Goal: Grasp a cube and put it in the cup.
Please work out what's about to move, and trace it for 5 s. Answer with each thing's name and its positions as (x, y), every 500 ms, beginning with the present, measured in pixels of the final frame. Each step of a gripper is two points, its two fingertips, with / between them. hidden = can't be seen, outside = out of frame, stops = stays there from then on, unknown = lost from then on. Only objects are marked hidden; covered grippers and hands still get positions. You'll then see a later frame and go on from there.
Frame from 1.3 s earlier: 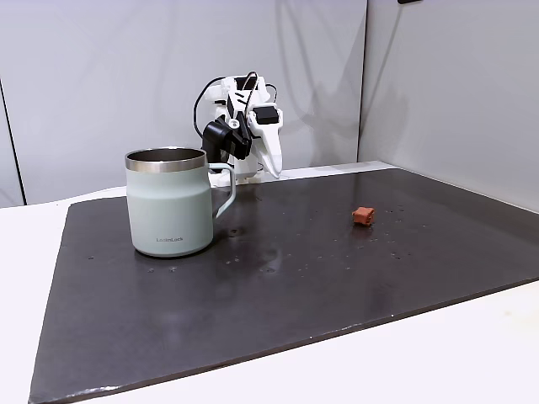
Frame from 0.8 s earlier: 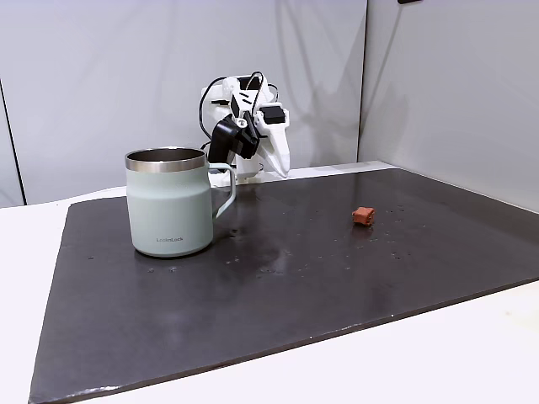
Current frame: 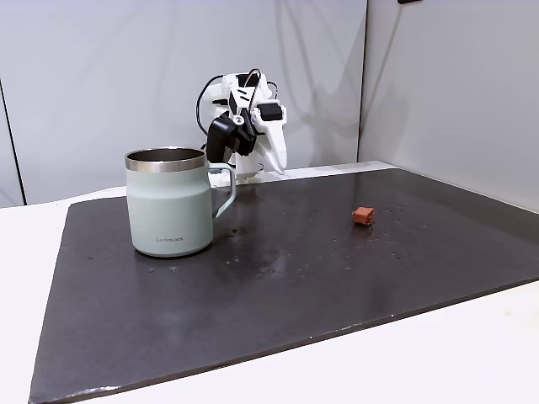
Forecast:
gripper: (282, 173)/(282, 173) (296, 142)/(296, 142) (318, 123)/(319, 123) (340, 131)/(340, 131) (353, 146)/(353, 146) (361, 143)/(361, 143) (364, 148)/(369, 146) (361, 157)/(389, 153) (355, 179)/(383, 180) (352, 197)/(378, 203) (351, 211)/(376, 220)

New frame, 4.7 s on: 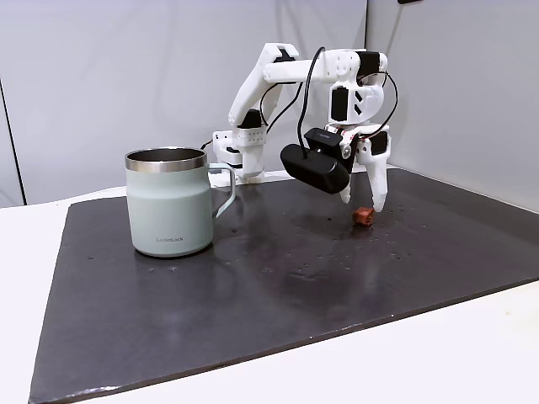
small red-orange cube: (363, 216) (363, 216) (362, 216) (360, 207) (361, 176) (356, 131) (334, 88) (245, 64) (191, 87) (171, 131) (173, 131)
gripper: (352, 205)/(378, 212) (351, 220)/(375, 229) (353, 221)/(371, 228) (354, 218)/(364, 222) (364, 174)/(375, 174) (362, 110)/(372, 104) (332, 97)/(340, 90) (229, 80)/(228, 72) (182, 103)/(179, 98) (163, 142)/(159, 141) (165, 143)/(154, 140)

